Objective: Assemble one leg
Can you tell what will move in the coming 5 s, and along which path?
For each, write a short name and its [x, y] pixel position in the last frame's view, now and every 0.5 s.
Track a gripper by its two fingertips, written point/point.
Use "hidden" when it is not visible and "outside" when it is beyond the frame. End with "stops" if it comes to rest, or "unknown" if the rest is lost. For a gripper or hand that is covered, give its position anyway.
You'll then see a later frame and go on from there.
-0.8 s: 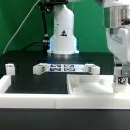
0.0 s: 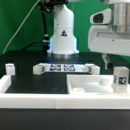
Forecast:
white table leg with tags: [121, 80] [121, 80] [120, 80] [118, 80] [118, 80] [120, 80] stops
gripper: [112, 70]/outside [108, 74]/outside [106, 75]/outside [113, 75]/[125, 75] [113, 74]/[124, 76] [117, 74]/[123, 77] [120, 74]/[121, 77] [119, 73]/[121, 78] [113, 73]/[128, 78] [111, 74]/[129, 78] [111, 74]/[129, 78]

